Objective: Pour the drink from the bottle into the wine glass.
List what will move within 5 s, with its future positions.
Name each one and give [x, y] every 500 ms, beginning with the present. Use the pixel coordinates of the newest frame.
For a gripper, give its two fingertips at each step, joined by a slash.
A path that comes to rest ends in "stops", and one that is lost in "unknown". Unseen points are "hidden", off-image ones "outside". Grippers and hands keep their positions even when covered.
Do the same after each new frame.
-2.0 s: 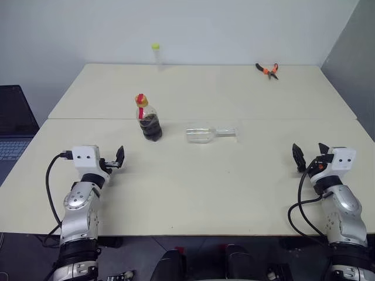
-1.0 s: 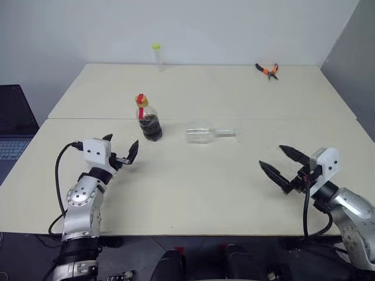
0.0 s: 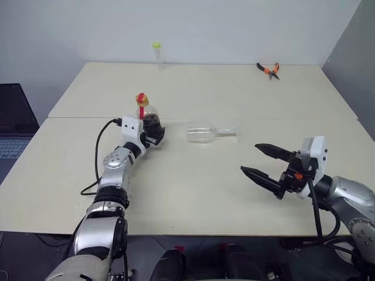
plastic bottle of dark drink: [149, 121] [148, 119] [169, 134] [213, 170] [216, 170] [216, 170] [219, 172] [222, 174] [224, 169] [225, 165] [224, 163]
yellow bottle cap with red tape: [141, 100] [140, 98] [166, 113] [219, 150] [226, 151] [226, 150] [229, 153] [233, 156] [235, 150] [237, 145] [236, 143]
left gripper: [142, 122]/[165, 127] [142, 120]/[161, 122] [165, 133]/[179, 139] [216, 166]/[221, 178] [220, 166]/[226, 178] [221, 165]/[226, 177] [224, 168]/[228, 180] [227, 172]/[230, 184] [228, 164]/[232, 176] [229, 159]/[234, 171] [229, 158]/[234, 170]
right gripper: [240, 166]/[255, 145] [241, 165]/[255, 144] [237, 167]/[253, 146] [229, 170]/[247, 148] [213, 162]/[230, 138] [217, 152]/[224, 143] [222, 159]/[226, 145] [229, 168]/[229, 147] [224, 156]/[239, 139] [223, 147]/[246, 134] [227, 145]/[239, 138]

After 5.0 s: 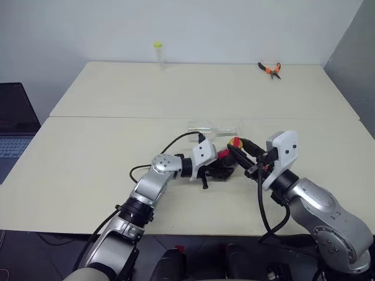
plastic bottle of dark drink: [224, 163] [223, 170] [226, 166] [227, 159] stops
left gripper: [229, 158]/[234, 170] [228, 166]/[233, 179] [231, 160]/[236, 173] [231, 155]/[237, 167] stops
right gripper: [227, 145]/[239, 138] [230, 156]/[231, 143] [234, 162]/[240, 135] [226, 133]/[249, 116] [244, 148]/[266, 130] [227, 143]/[248, 124] [232, 146]/[253, 127] [244, 159]/[262, 139] [229, 148]/[249, 131] [232, 144]/[254, 129] [233, 149]/[253, 133]

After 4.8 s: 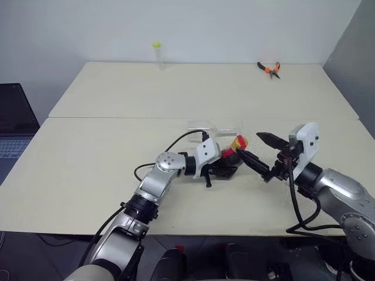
plastic bottle of dark drink: [229, 160] [228, 160] [230, 157] [233, 154] [235, 159] [240, 162] [234, 161] [185, 137] [157, 124] [144, 119] [143, 119]
yellow bottle cap with red tape: [241, 142] [240, 142] [242, 138] [245, 134] [278, 152] [309, 183] [301, 185] hidden hidden hidden hidden
left gripper: [232, 155]/[238, 168] [232, 155]/[237, 168] [233, 153]/[239, 165] [236, 150]/[241, 163] [239, 155]/[244, 168] [244, 158]/[248, 172] [239, 157]/[244, 171] [181, 137]/[196, 146] [151, 125]/[168, 131] [139, 122]/[159, 127] [131, 136]/[154, 141]
right gripper: [236, 149]/[256, 133] [229, 150]/[249, 134] [232, 143]/[247, 131] [237, 135]/[247, 128] [271, 152]/[280, 146] [302, 181]/[312, 179] [289, 187]/[308, 181] [244, 176]/[261, 157] [214, 168]/[229, 146] [200, 167]/[214, 145] [209, 174]/[223, 151]

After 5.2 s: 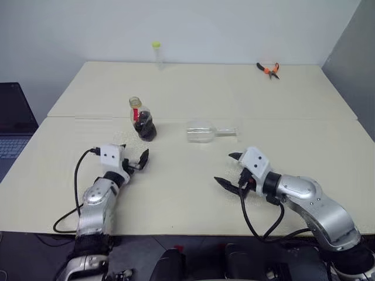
clear wine glass: [211, 133] [211, 133] [211, 133] [210, 131] [209, 126] [211, 121] [213, 116] [214, 122] [213, 122] [233, 121] [226, 139]
left gripper: [125, 144]/[148, 149] [165, 152]/[180, 169] [176, 143]/[191, 161] [180, 140]/[194, 158] [180, 137]/[195, 155] [179, 132]/[194, 150] [178, 129]/[194, 146] [179, 129]/[194, 146] [178, 128]/[194, 146] [175, 129]/[190, 148] [182, 133]/[197, 152]
right gripper: [214, 177]/[229, 155] [233, 150]/[239, 126] [222, 140]/[226, 119] [222, 135]/[224, 120] [220, 135]/[223, 126] [213, 132]/[219, 128] [208, 129]/[216, 129] [210, 135]/[219, 135] [212, 135]/[220, 133] [244, 131]/[248, 125] [238, 139]/[238, 131]

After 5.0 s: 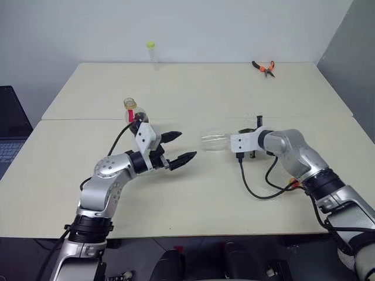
plastic bottle of dark drink: [138, 121] [138, 121] [144, 119] [142, 119] [134, 122] [129, 124] [131, 123] [135, 122] [137, 121] [141, 120] [144, 120]
yellow bottle cap with red tape: [296, 183] [296, 183] hidden [299, 184] [291, 180] [288, 179] [290, 181] [293, 182] [295, 183] [297, 184] [300, 186]
clear wine glass: [226, 139] [226, 138] [230, 138] [228, 138] [221, 137] [217, 137] [217, 130] [218, 120] [213, 121] [219, 122] [223, 123]
left gripper: [182, 133]/[197, 152] [186, 135]/[200, 153] [186, 134]/[200, 153] [190, 133]/[204, 152] [192, 133]/[206, 152] [191, 132]/[206, 152] [185, 130]/[200, 148] [178, 127]/[194, 143] [180, 125]/[195, 141] [180, 121]/[196, 139] [183, 121]/[200, 141]
right gripper: [238, 139]/[238, 131] [237, 143]/[237, 128] [244, 146]/[248, 124] [253, 145]/[260, 122] [241, 140]/[246, 118] [233, 136]/[236, 121] [226, 136]/[230, 129] [215, 134]/[223, 133] [204, 138]/[217, 134] [204, 147]/[222, 135] [215, 157]/[233, 143]

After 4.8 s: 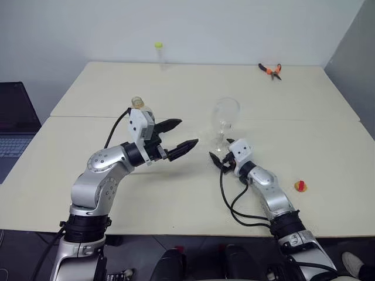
plastic bottle of dark drink: [145, 119] [142, 120] [142, 120] [144, 119] [145, 118] [147, 117] [148, 115] [182, 93] [195, 93] [201, 85] [203, 82]
left gripper: [182, 120]/[199, 139] [185, 122]/[201, 144] [151, 125]/[173, 139] [129, 125]/[155, 131] [132, 122]/[156, 128] [136, 121]/[157, 125] [139, 119]/[158, 123] [175, 91]/[188, 100] [189, 95]/[194, 87] [193, 87]/[195, 73] [195, 83]/[195, 68]
right gripper: [209, 152]/[227, 139] [224, 165]/[242, 149] [224, 175]/[240, 152] [216, 175]/[230, 147] [212, 172]/[226, 144] [211, 170]/[225, 142] [210, 167]/[224, 141] [213, 152]/[233, 130] [213, 140]/[236, 123] [216, 137]/[239, 122] [216, 137]/[240, 122]

